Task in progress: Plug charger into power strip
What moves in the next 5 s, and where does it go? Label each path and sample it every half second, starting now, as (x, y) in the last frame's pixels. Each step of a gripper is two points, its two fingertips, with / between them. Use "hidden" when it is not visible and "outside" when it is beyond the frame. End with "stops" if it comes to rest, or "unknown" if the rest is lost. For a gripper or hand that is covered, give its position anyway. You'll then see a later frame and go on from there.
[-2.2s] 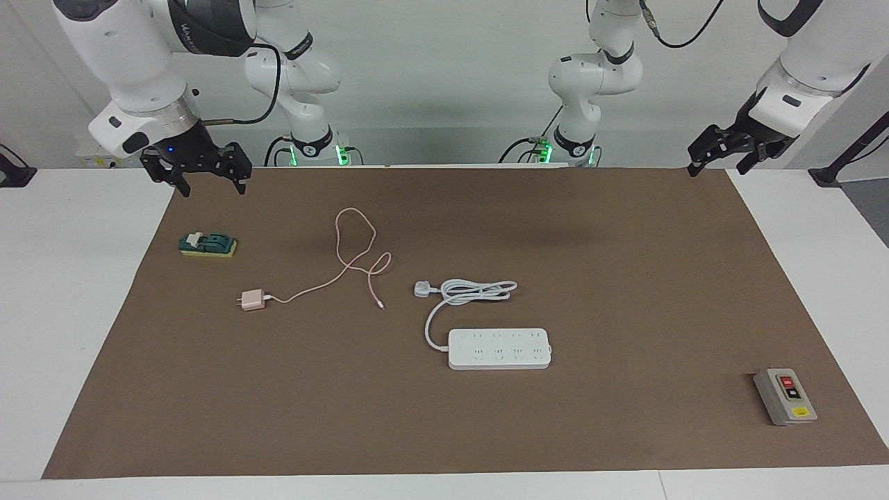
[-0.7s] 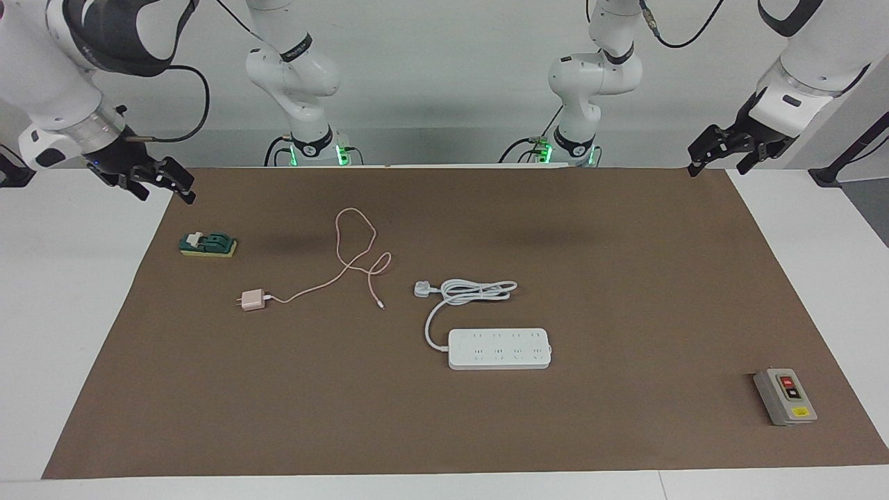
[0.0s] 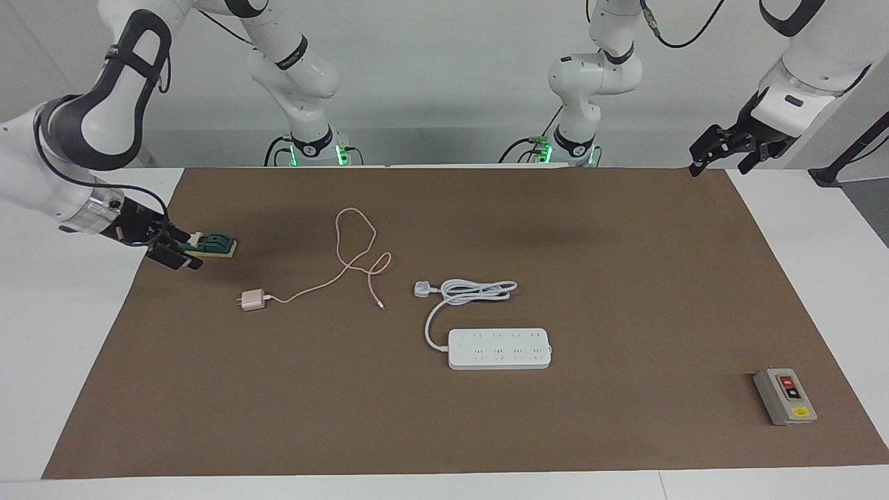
pink charger with cable: (253, 299) (253, 299) (253, 299) (253, 299) (253, 298) (254, 296) (267, 285) (331, 261) (416, 246) (471, 235) (504, 226)
robot's left gripper: (695, 172)/(740, 169) (696, 172)/(741, 169) (696, 172)/(741, 169) (696, 172)/(741, 169) (695, 172)/(740, 169) (697, 173)/(742, 171) (672, 182)/(706, 188) (662, 206)/(669, 221) (619, 214)/(615, 237) (564, 222)/(558, 244) (535, 217)/(531, 239)
robot's right gripper: (188, 241)/(200, 265) (231, 268)/(236, 298) (248, 276)/(254, 307) (246, 280)/(251, 312) (251, 290)/(255, 315) (253, 294)/(255, 310) (265, 283)/(269, 300) (334, 254)/(340, 273) (412, 242)/(417, 261) (472, 228)/(478, 246) (496, 221)/(502, 239)

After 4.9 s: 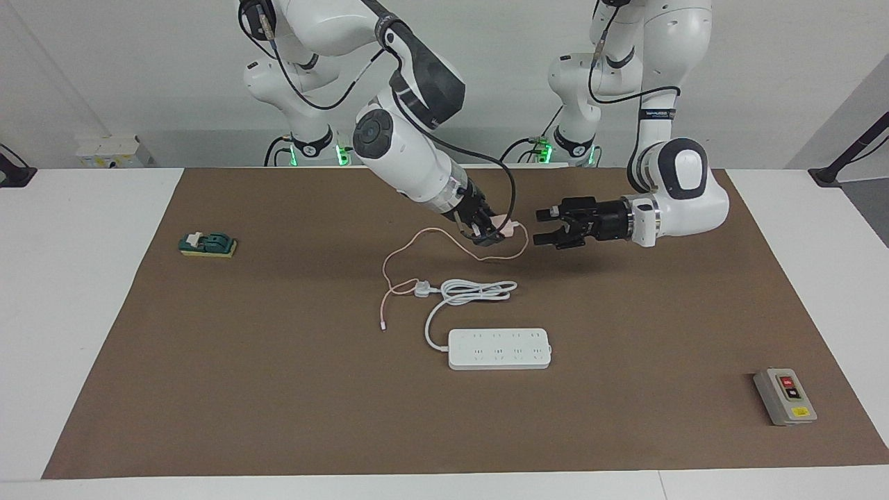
pink charger with cable: (503, 226) (508, 226) (508, 226) (508, 226) (508, 226) (508, 226) (509, 227) (510, 228) (533, 235) (578, 250) (629, 293)
robot's left gripper: (539, 218)/(536, 240) (528, 217)/(525, 239) (514, 213)/(512, 236) (511, 212)/(509, 235) (501, 207)/(500, 230) (504, 211)/(503, 232) (501, 215)/(500, 229) (500, 219)/(500, 227) (508, 222)/(508, 231) (567, 237)/(570, 247) (619, 287)/(630, 296)
robot's right gripper: (494, 221)/(500, 239) (500, 220)/(505, 238) (499, 220)/(504, 239) (499, 220)/(504, 239) (499, 220)/(504, 239) (499, 220)/(504, 239) (499, 220)/(504, 239) (500, 220)/(505, 239) (499, 217)/(504, 242) (493, 211)/(501, 249) (447, 228)/(448, 268)

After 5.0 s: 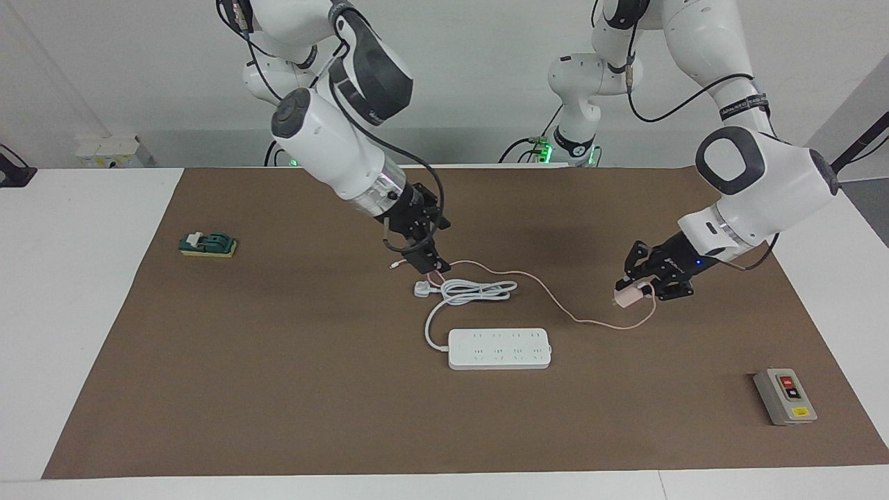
pink charger with cable: (631, 294) (610, 327) (559, 335) (552, 331) (543, 331) stops
robot's left gripper: (620, 288)/(632, 297) (605, 324)/(618, 334) (556, 330)/(566, 342) (553, 328)/(560, 339) (543, 329)/(550, 340) stops
robot's right gripper: (445, 229)/(445, 268) (365, 235)/(366, 273) (304, 239)/(321, 270) (239, 232)/(276, 247) (197, 213)/(245, 213) (186, 175)/(237, 173) stops

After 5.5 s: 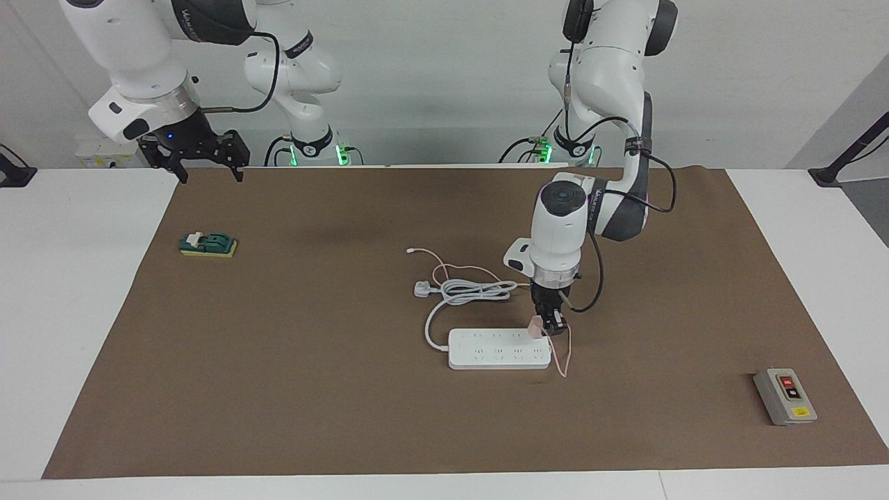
robot's left gripper: (541, 323)/(546, 334) (542, 323)/(548, 335) (542, 323)/(548, 335) (542, 323)/(546, 335) (541, 324)/(545, 336) (542, 325)/(544, 338) (542, 325)/(543, 338) (541, 325)/(543, 338) (538, 328)/(540, 341) (539, 328)/(541, 343) (568, 309)/(586, 347)

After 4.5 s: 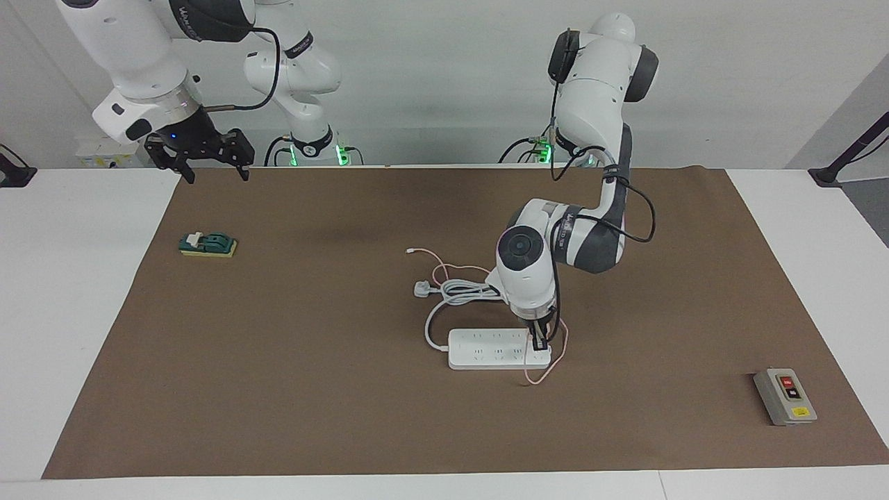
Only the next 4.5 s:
robot's left gripper: (539, 328)/(541, 342) (566, 310)/(583, 348) (644, 241)/(681, 277) (694, 171)/(749, 191) (688, 156)/(741, 159) (705, 152)/(755, 151) (709, 147)/(754, 143) (698, 144)/(743, 139) (693, 146)/(738, 141) (689, 153)/(734, 149)

